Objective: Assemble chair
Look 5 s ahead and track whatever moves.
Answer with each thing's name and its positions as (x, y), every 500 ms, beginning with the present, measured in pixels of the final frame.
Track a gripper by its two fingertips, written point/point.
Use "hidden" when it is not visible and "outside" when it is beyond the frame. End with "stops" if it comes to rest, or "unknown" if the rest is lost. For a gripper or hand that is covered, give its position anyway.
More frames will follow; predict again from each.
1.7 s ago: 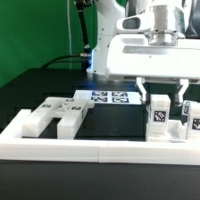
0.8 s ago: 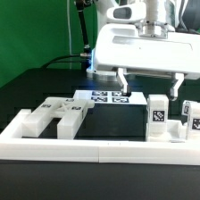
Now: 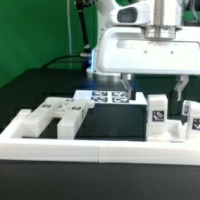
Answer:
white chair leg: (158, 116) (158, 116) (158, 116) (160, 116) (160, 116) (163, 116) stops
white chair seat with attached leg: (174, 135) (174, 135) (174, 135) (175, 135) (176, 135) (178, 134) stops
gripper: (135, 99)/(171, 100) (139, 101)/(175, 100) (141, 102)/(178, 101) (151, 102)/(168, 102) (153, 101)/(170, 103) (157, 100)/(172, 104) (158, 100)/(172, 104) (146, 100)/(183, 105) (146, 103)/(183, 103) (147, 105)/(180, 102) (156, 104)/(171, 103)

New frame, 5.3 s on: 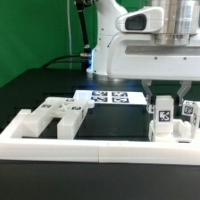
gripper: (156, 103)/(172, 104) (158, 103)/(174, 106) (160, 102)/(173, 106) (151, 100)/(182, 108) (148, 103)/(186, 106) (148, 106)/(182, 104) (154, 106)/(174, 104) (156, 105)/(172, 105) (157, 104)/(174, 106) (160, 104)/(174, 108) (161, 104)/(174, 108)

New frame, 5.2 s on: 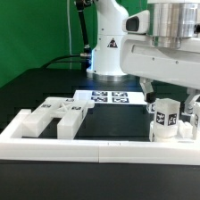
gripper: (156, 103)/(179, 110) (150, 104)/(188, 109) (149, 107)/(187, 108) (152, 109)/(181, 107) (159, 108)/(175, 107) (159, 108)/(176, 109) (161, 108)/(176, 111) (156, 106)/(182, 112) (149, 107)/(187, 111) (147, 109)/(184, 109) (147, 111)/(180, 107)

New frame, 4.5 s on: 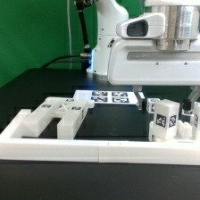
gripper: (147, 109)/(184, 109) (147, 111)/(180, 107) (156, 110)/(171, 109) (156, 109)/(173, 110) (160, 109)/(176, 111) (162, 108)/(175, 112) (154, 107)/(183, 114) (147, 109)/(185, 113) (146, 111)/(183, 111) (149, 112)/(178, 110) (156, 112)/(171, 111)

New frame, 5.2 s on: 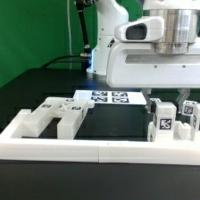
white chair leg: (164, 124) (163, 124) (164, 124) (164, 124) (164, 124) (164, 124) (164, 124) (165, 124) (166, 124) (163, 123) (160, 122)
gripper: (155, 111)/(172, 111) (157, 111)/(174, 112) (156, 110)/(177, 113) (147, 110)/(184, 113) (146, 112)/(182, 111) (153, 112)/(180, 108) (154, 113)/(175, 108) (159, 111)/(171, 109) (158, 110)/(174, 110) (156, 108)/(173, 110) (151, 107)/(172, 110)

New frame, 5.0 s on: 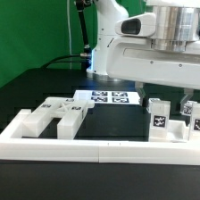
white chair leg: (160, 122) (160, 122) (163, 123) (163, 123) (163, 123) (162, 122) (161, 121) (162, 119) (163, 115) (160, 103) (156, 103)
white chair seat with attached leg: (177, 136) (177, 136) (178, 136) (178, 136) (178, 136) (178, 136) (177, 136) (178, 134) (178, 130) (175, 118) (171, 115)
gripper: (151, 107)/(172, 110) (145, 102)/(183, 106) (148, 95)/(186, 98) (146, 96)/(183, 99) (141, 110)/(176, 112) (142, 126)/(176, 128) (141, 133)/(174, 136) (149, 133)/(167, 135) (150, 127)/(167, 129) (145, 109)/(162, 110) (142, 107)/(159, 109)

